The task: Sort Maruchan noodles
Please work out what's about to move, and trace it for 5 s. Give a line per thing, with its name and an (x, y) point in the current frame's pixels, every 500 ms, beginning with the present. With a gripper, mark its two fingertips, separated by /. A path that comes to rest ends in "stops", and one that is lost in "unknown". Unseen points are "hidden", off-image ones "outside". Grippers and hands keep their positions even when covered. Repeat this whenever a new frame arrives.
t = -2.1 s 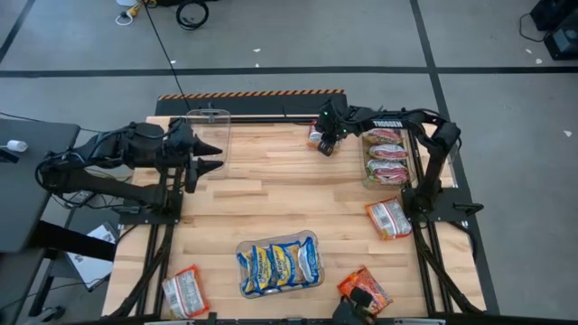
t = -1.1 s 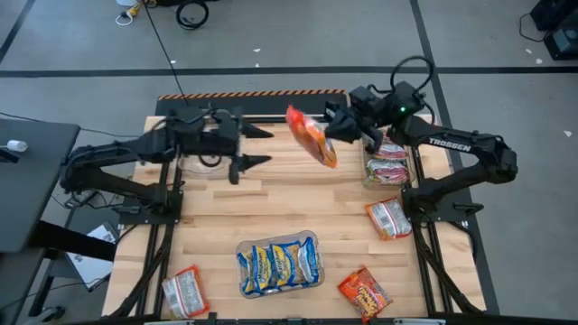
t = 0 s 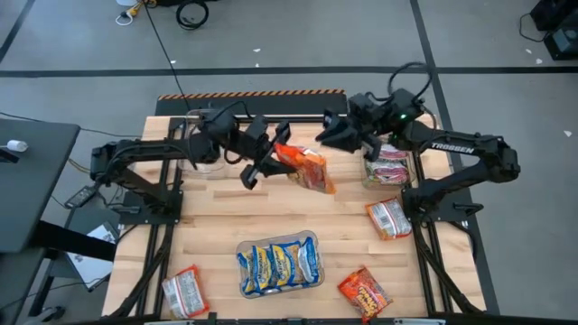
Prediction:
orange Maruchan noodle packet: (305, 168) (258, 162) (212, 156) (203, 158) (204, 162) stops
robot's left gripper: (303, 161)/(297, 169) (223, 148)/(224, 156) (198, 148)/(199, 155) (207, 161)/(207, 167) (208, 162)/(209, 170) (207, 158)/(208, 168) (207, 159)/(207, 168) (203, 157)/(204, 167) (229, 152)/(231, 161) (244, 154)/(245, 164) (246, 159)/(248, 170)
robot's right gripper: (321, 140)/(316, 136) (350, 126)/(343, 118) (345, 138)/(339, 131) (342, 142)/(336, 135) (341, 146)/(336, 139) (341, 147)/(336, 140) (341, 148)/(336, 140) (333, 154)/(330, 147) (370, 217)/(375, 211) (389, 219)/(397, 213) (388, 220)/(394, 216)

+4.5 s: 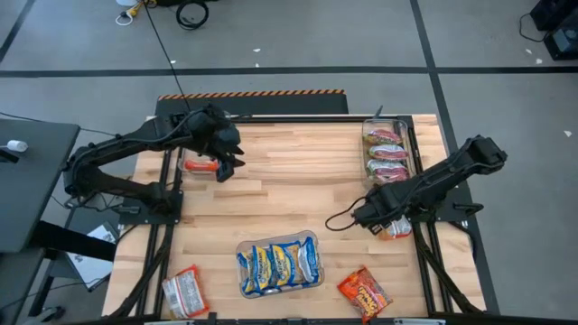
orange Maruchan noodle packet: (389, 219) (385, 221) (357, 205) (314, 185) (303, 191) (296, 187) (290, 183) (256, 148) (212, 120) (203, 140) (205, 158)
robot's left gripper: (244, 154)/(245, 164) (246, 159)/(248, 170) (261, 159)/(259, 170) (276, 161)/(268, 175) (298, 173)/(282, 192) (296, 185)/(279, 200) (292, 180)/(284, 187) (263, 145)/(260, 152) (201, 122)/(203, 129) (200, 137)/(201, 144) (207, 156)/(207, 164)
robot's right gripper: (389, 219)/(397, 213) (388, 220)/(394, 216) (359, 211)/(359, 211) (335, 182)/(335, 182) (308, 189)/(308, 189) (301, 182)/(301, 182) (302, 172)/(299, 167) (342, 126)/(341, 115) (327, 135)/(328, 126) (327, 154)/(326, 145) (327, 155)/(327, 145)

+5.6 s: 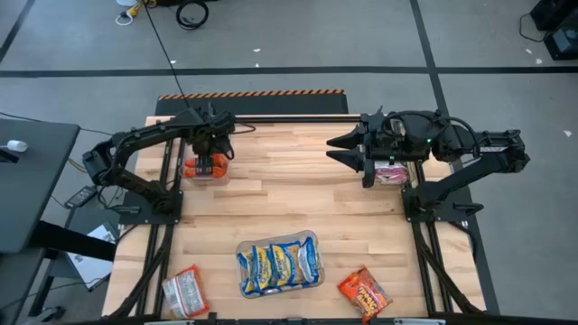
orange Maruchan noodle packet: (185, 293) (185, 293) (185, 293) (185, 293) (185, 294) (185, 295) (185, 295) (191, 281) (199, 248) (202, 198) (205, 148)
robot's left gripper: (206, 153)/(206, 163) (209, 170)/(213, 180) (197, 245)/(203, 257) (188, 298)/(196, 310) (197, 302)/(207, 305) (196, 292)/(207, 294) (193, 294)/(204, 296) (198, 288)/(198, 288) (201, 255)/(201, 255) (207, 176)/(207, 177) (201, 141)/(201, 141)
robot's right gripper: (326, 153)/(327, 143) (329, 166)/(330, 156) (337, 195)/(335, 184) (330, 249)/(327, 237) (325, 239)/(324, 226) (322, 232)/(321, 219) (323, 232)/(322, 219) (327, 236)/(324, 223) (331, 240)/(329, 227) (322, 219)/(321, 207) (306, 187)/(309, 175)

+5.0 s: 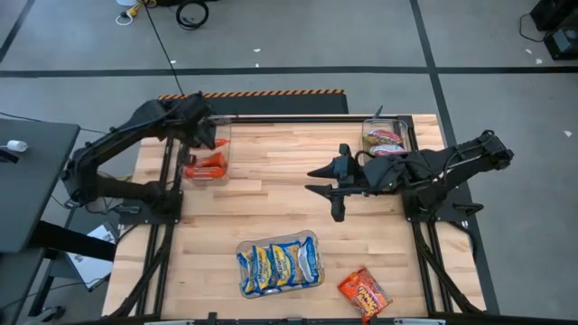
orange Maruchan noodle packet: (204, 172) (204, 172) (208, 172) (211, 168) (213, 166) stops
orange Maruchan noodle packet: (205, 148) (208, 153) (215, 149) (219, 130) (216, 126) (212, 122) stops
robot's left gripper: (201, 141)/(201, 141) (207, 148)/(207, 148) (216, 147)/(216, 147) (216, 124)/(216, 124) (205, 110)/(207, 114) (197, 103)/(204, 111) (197, 103)/(204, 111) (196, 101)/(204, 107) (250, 147)/(254, 154) (269, 199)/(269, 210) (275, 199)/(278, 210)
robot's right gripper: (306, 187)/(309, 175) (304, 172)/(307, 161) (298, 139)/(300, 128) (305, 113)/(307, 103) (307, 110)/(309, 101) (307, 109)/(310, 99) (308, 110)/(310, 101) (308, 110)/(310, 101) (304, 145)/(306, 137) (346, 238)/(348, 228) (365, 308)/(361, 298)

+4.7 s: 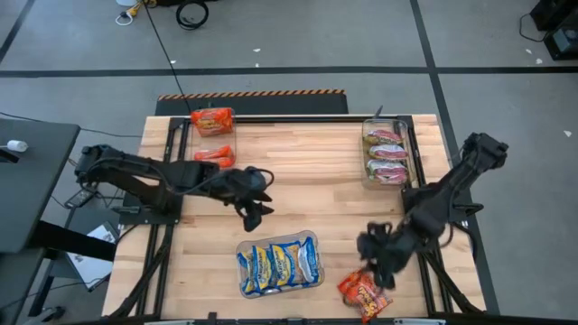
orange Maruchan noodle packet: (365, 293) hidden hidden hidden (327, 181) (328, 181) (327, 181) (305, 163) (249, 138) (213, 132) (213, 135)
robot's left gripper: (271, 201)/(273, 212) (274, 199)/(278, 209) (265, 212)/(268, 222) (265, 196)/(269, 206) (295, 171)/(300, 177) (313, 172)/(319, 176) (312, 181)/(319, 184) (307, 169)/(307, 169) (241, 133)/(241, 134) (208, 125)/(208, 126) (206, 125)/(206, 128)
robot's right gripper: (361, 268)/(360, 258) (364, 305)/(360, 295) (338, 235)/(336, 226) (315, 183)/(317, 174) (327, 181)/(331, 172) (328, 173)/(333, 165) (326, 178)/(330, 169) (333, 179)/(336, 169) (337, 189)/(339, 179) (332, 185)/(335, 176) (328, 177)/(332, 168)

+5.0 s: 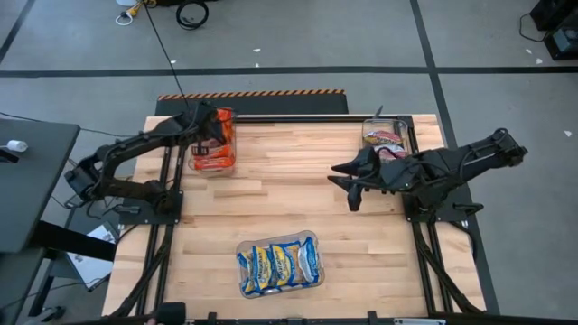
robot's left gripper: (206, 125)/(206, 128) (199, 146)/(207, 150) (213, 168)/(219, 169) (210, 149)/(216, 149) (224, 150)/(229, 151) (233, 159)/(235, 165) (245, 178)/(245, 185) (242, 180)/(242, 188) (235, 192)/(232, 200) (234, 187)/(233, 194) (221, 170)/(223, 176)
robot's right gripper: (328, 177)/(332, 168) (320, 159)/(325, 151) (305, 166)/(309, 158) (307, 181)/(309, 173) (321, 176)/(322, 169) (348, 173)/(347, 171) (361, 180)/(361, 177) (380, 200)/(382, 198) (387, 180)/(389, 178) (360, 191)/(361, 189) (373, 192)/(372, 189)

